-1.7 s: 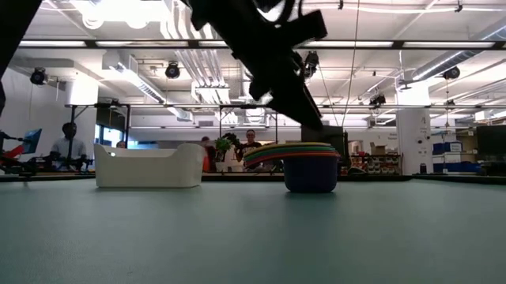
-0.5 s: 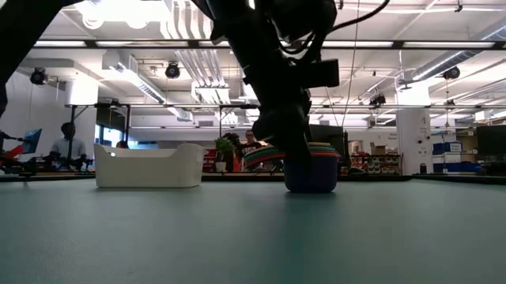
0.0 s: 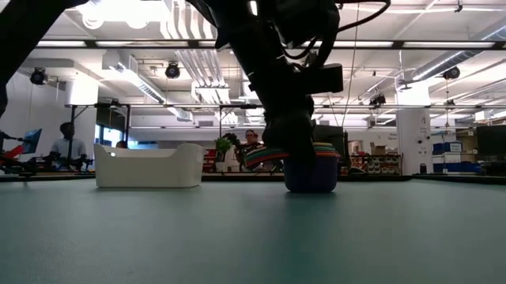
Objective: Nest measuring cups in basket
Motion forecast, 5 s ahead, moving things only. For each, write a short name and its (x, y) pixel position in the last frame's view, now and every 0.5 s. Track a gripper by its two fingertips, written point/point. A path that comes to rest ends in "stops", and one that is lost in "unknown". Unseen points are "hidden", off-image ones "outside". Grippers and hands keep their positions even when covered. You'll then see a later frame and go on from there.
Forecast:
stack of colorful measuring cups: (302, 164) (304, 164) (308, 159) (300, 130) (256, 92) (195, 76) (167, 118) (158, 136) (156, 148) (155, 159) (155, 164)
left gripper: (311, 170)/(311, 156) (317, 168)/(316, 159) (324, 159)/(322, 153) (312, 125)/(312, 120) (262, 85)/(265, 81) (195, 68)/(200, 65) (168, 111)/(173, 108) (160, 129)/(166, 126) (159, 143)/(165, 140) (160, 154)/(166, 151) (161, 159)/(168, 155)

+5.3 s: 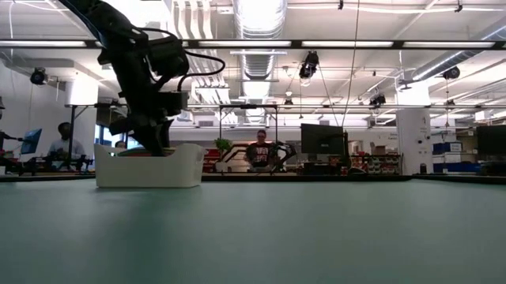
left gripper: (161, 159)/(168, 155) (162, 157)/(170, 152) (163, 155)/(172, 149) (180, 117)/(188, 113) (172, 87)/(178, 82) (158, 104)/(161, 102) (149, 134)/(151, 133) (144, 145)/(147, 144) (140, 149)/(143, 148) (143, 147)/(146, 146) (153, 143)/(155, 142)

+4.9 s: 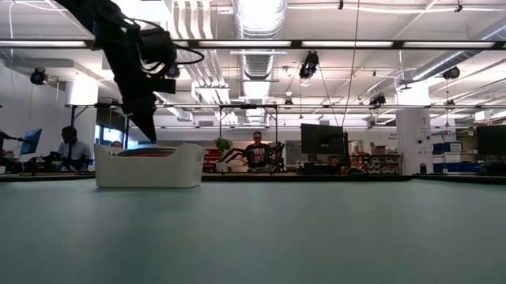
left gripper: (153, 143)/(156, 142) (151, 146)/(153, 144) (149, 148)/(152, 146) (144, 150)/(147, 148) (144, 147)/(147, 146) (147, 142)/(150, 141) (143, 144)/(145, 144) (137, 148)/(140, 148) (134, 149)/(137, 148) (136, 145)/(139, 144) (147, 136)/(150, 135)

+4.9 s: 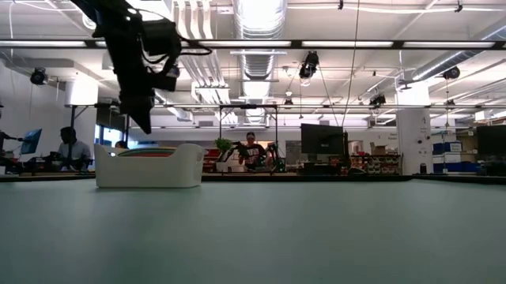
left gripper: (147, 134)/(150, 133) (147, 143)/(149, 142) (141, 148)/(144, 147) (139, 150)/(142, 149) (138, 149)/(142, 148) (136, 150)/(140, 150) (134, 151)/(138, 150) (133, 151)/(137, 150) (134, 149)/(138, 148) (147, 125)/(150, 124) (166, 63)/(168, 59)

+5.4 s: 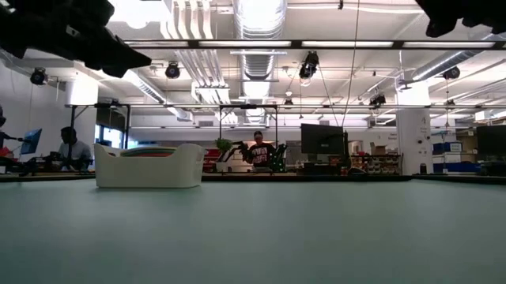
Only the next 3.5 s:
left gripper: (149, 64)/(151, 60) (138, 73)/(138, 69) (129, 55)/(129, 51) (135, 64)/(135, 60) stops
right gripper: outside (404, 33)/(406, 28) (405, 50)/(406, 46) (405, 61)/(406, 56) stops

